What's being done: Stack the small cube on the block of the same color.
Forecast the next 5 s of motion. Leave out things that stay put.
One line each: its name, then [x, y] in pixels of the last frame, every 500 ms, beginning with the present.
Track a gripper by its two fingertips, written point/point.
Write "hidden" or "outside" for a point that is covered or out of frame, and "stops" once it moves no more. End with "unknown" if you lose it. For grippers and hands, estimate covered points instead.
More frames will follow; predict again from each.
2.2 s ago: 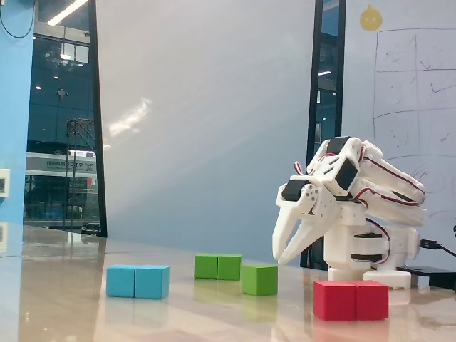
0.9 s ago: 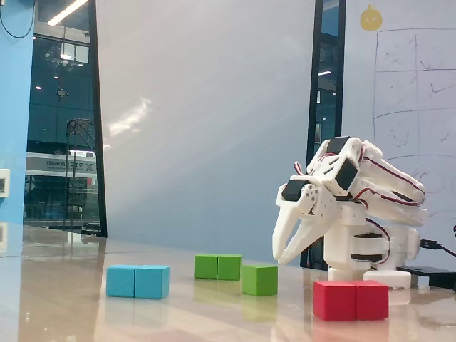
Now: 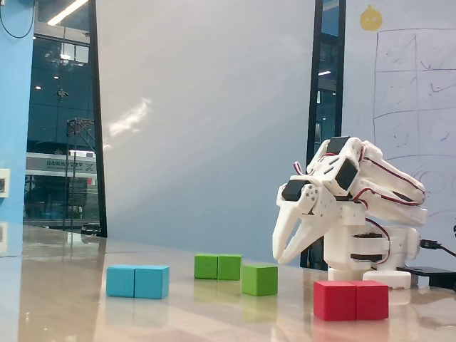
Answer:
gripper: [280, 262]/[280, 262] [280, 262]/[280, 262] [269, 219]/[269, 219] [254, 221]/[254, 221] [273, 245]/[273, 245] [267, 248]/[267, 248] [267, 249]/[260, 249] [272, 260]/[250, 264] [277, 268]/[255, 273] [281, 274]/[260, 281] [270, 277]/[249, 282]

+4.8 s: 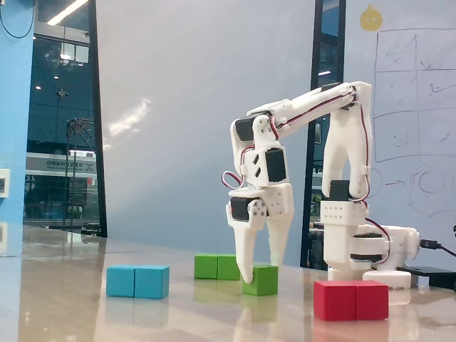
small green cube: [260, 280] [254, 278] [237, 267] [201, 235] [206, 232] [215, 234] [210, 243] stops
gripper: [274, 276]/[252, 282] [270, 277]/[251, 281] [247, 266]/[226, 267] [208, 236]/[187, 232] [214, 234]/[196, 230] [223, 234]/[205, 233] [219, 244]/[200, 242] [219, 245]/[197, 243] [222, 246]/[193, 245] [220, 247]/[188, 245] [235, 233]/[207, 220]

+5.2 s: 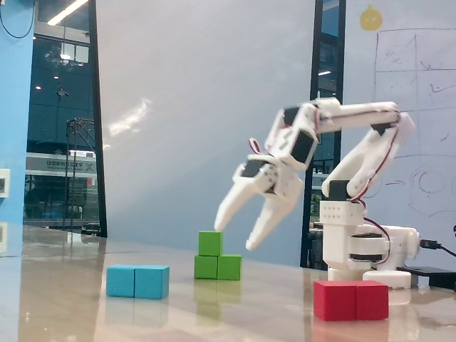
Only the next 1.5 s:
gripper: [246, 248]/[219, 232] [271, 267]/[249, 249] [278, 261]/[265, 247] [280, 259]/[280, 259]

